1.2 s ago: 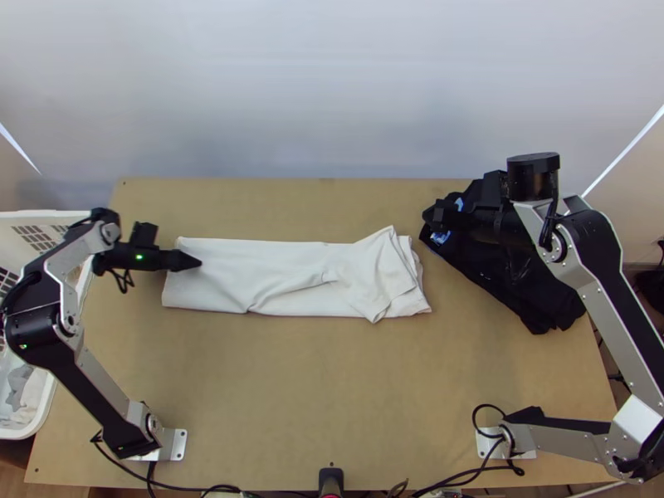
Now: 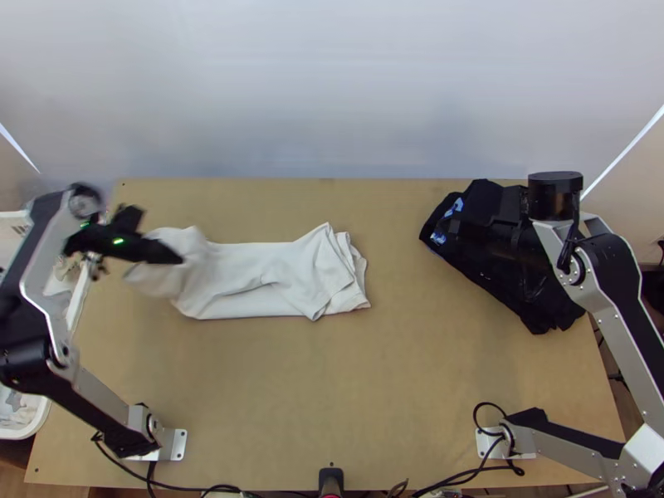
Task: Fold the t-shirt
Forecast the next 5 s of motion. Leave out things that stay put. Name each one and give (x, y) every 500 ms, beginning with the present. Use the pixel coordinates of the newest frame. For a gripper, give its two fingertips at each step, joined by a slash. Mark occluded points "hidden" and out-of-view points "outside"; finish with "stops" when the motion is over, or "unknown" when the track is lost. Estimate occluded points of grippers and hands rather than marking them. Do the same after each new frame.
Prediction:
white t-shirt: (252, 274) (294, 272) (305, 273) (310, 275) (310, 275) (310, 275) (301, 273) (324, 249) (396, 210) (486, 170) (507, 191)
robot's left gripper: (184, 263)/(186, 263) (274, 255)/(276, 255) (320, 251)/(336, 255) (331, 221)/(352, 229) (237, 172)/(264, 177) (109, 155)/(145, 151) (78, 166)/(115, 160) (69, 178)/(107, 170) (76, 181)/(112, 173) (84, 179)/(119, 172) (92, 177)/(126, 171)
robot's right gripper: (435, 222)/(472, 230) (449, 217)/(486, 227) (453, 228)/(489, 238) (416, 254)/(447, 264) (374, 264)/(396, 279) (358, 275)/(380, 287) (316, 273)/(340, 281) (321, 244)/(325, 245) (401, 165)/(404, 168) (489, 155)/(492, 158) (520, 170)/(523, 172)

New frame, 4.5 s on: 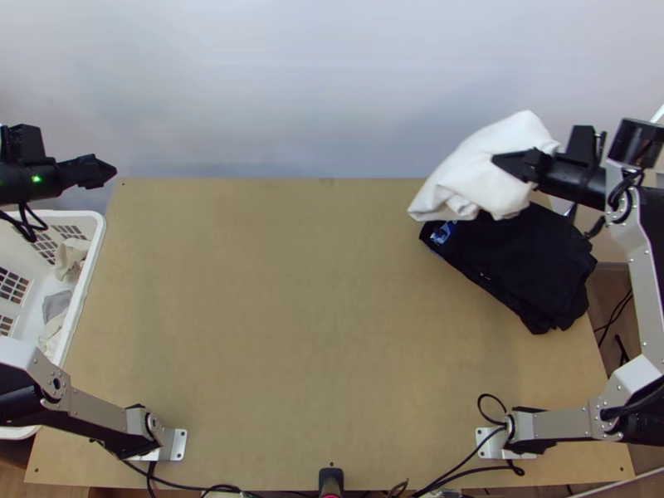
white t-shirt: (486, 170) (507, 191) (529, 212) (533, 220) (533, 221) (521, 226) (513, 231) stops
robot's left gripper: (84, 179)/(119, 172) (92, 177)/(126, 171) (97, 169)/(131, 164) (105, 168)/(138, 163) (111, 165)/(143, 157) (105, 159)/(138, 152) (104, 160)/(137, 152) (103, 149)/(138, 142) (105, 172)/(142, 166) (85, 185)/(123, 178) (75, 191)/(118, 185)
robot's right gripper: (489, 155)/(492, 158) (520, 170)/(523, 172) (554, 185)/(561, 200) outside (655, 164)/outside (533, 205)/(573, 217) (522, 220)/(562, 230) (575, 137)/(637, 147) (525, 150)/(577, 156) (500, 193)/(538, 200) (588, 116)/(642, 130)

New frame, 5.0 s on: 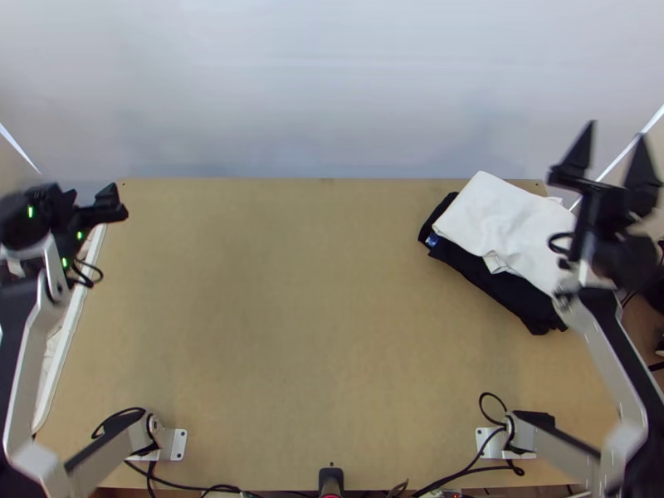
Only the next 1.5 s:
robot's left gripper: (75, 191)/(118, 185) (53, 246)/(101, 239) (42, 289)/(90, 276) (80, 311)/(116, 294)
robot's right gripper: (588, 116)/(642, 130) (601, 279)/outside (513, 287)/(561, 280) (486, 296)/(525, 296)

